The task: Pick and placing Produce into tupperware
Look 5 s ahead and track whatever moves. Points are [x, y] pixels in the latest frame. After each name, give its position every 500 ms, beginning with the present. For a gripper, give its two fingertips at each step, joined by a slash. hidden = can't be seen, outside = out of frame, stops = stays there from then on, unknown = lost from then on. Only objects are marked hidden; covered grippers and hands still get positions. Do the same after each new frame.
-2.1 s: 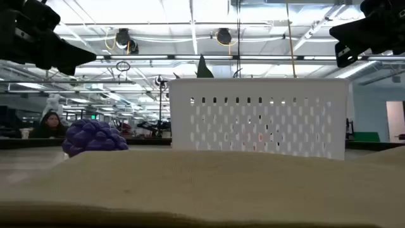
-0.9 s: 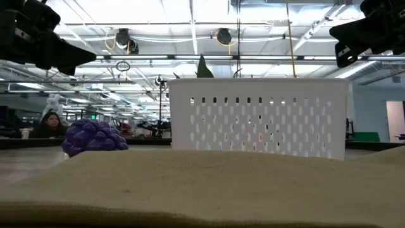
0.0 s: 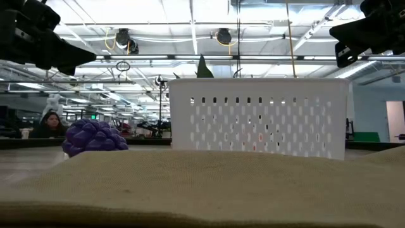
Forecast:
robot's left gripper: [95, 57]/[94, 57] [95, 57]/[94, 57] [97, 38]/[96, 38] [105, 26]/[104, 25] [126, 4]/[125, 3] outside outside outside [113, 11]/[111, 9] [108, 15]/[106, 13] [117, 22]/[106, 11]

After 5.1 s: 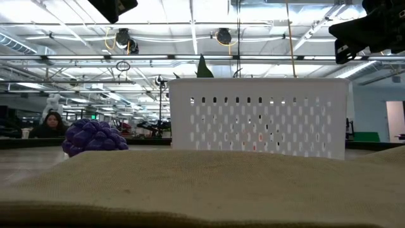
purple toy grapes: [95, 137] [95, 137] [95, 137] [95, 137] [95, 137] [95, 137] [96, 138] [97, 138] [100, 118] [104, 94] [121, 75]
robot's left gripper: [117, 23]/[100, 6] [124, 35]/outside [124, 77]/[84, 55] [128, 109]/[79, 96] [123, 137]/[69, 134] [128, 149]/[76, 155] [124, 150]/[73, 154] [115, 150]/[85, 152] [107, 139]/[75, 139] [116, 94]/[93, 88] [127, 79]/[111, 74]

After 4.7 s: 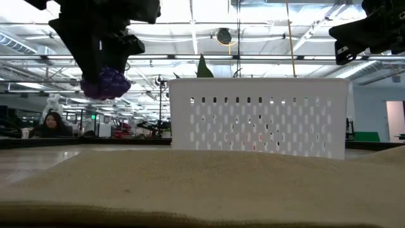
purple toy grapes: [105, 84] [132, 70] [159, 56] [198, 58] [227, 64] [237, 70] [235, 102] [239, 110] [239, 111] [226, 132] [228, 136]
robot's left gripper: [117, 90]/[97, 84] [139, 72]/[126, 66] [168, 62]/[160, 52] [204, 60]/[195, 51] [232, 71]/[226, 63] [241, 74]/[237, 71] [236, 107]/[234, 107] [240, 110]/[240, 111] [238, 114]/[238, 114] [226, 131]/[225, 134] [228, 140]/[227, 142]

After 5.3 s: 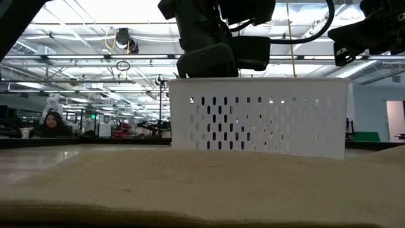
robot's left gripper: [232, 139]/[231, 141] [232, 139]/[230, 142] [232, 134]/[230, 136] [230, 127]/[228, 128] [226, 116]/[223, 116] [227, 104]/[225, 103] [216, 95]/[216, 95] [204, 35]/[204, 35] [187, 12]/[187, 12] outside outside

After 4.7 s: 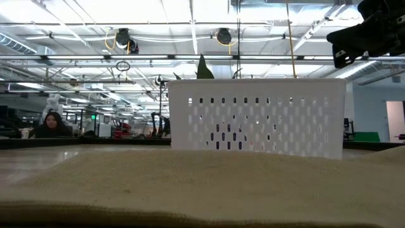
robot's left gripper: outside outside outside [122, 9]/[122, 9] [121, 49]/[121, 49] [121, 55]/[121, 55] [123, 53]/[122, 52] [125, 56]/[125, 56] stops
robot's right gripper: [327, 40]/[327, 40] [327, 40]/[327, 40] [327, 40]/[327, 40] [327, 40]/[327, 40] [322, 53]/[322, 53] [307, 55]/[307, 55] [282, 44]/[282, 44] [257, 49]/[257, 49] [245, 50]/[245, 50] [239, 59]/[239, 59] [244, 73]/[245, 73]

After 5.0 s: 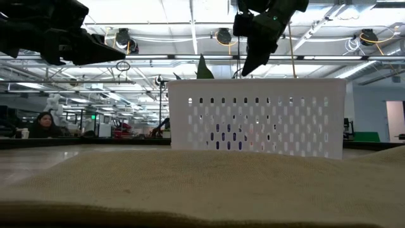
robot's right gripper: [244, 73]/[245, 73] [244, 77]/[244, 78] [242, 74]/[241, 79] [238, 72]/[239, 79] [243, 98]/[243, 103] [248, 113]/[247, 117] [253, 121]/[250, 124] [250, 127]/[246, 129] [241, 125]/[236, 127] [241, 134]/[236, 134] [239, 134]/[234, 134]

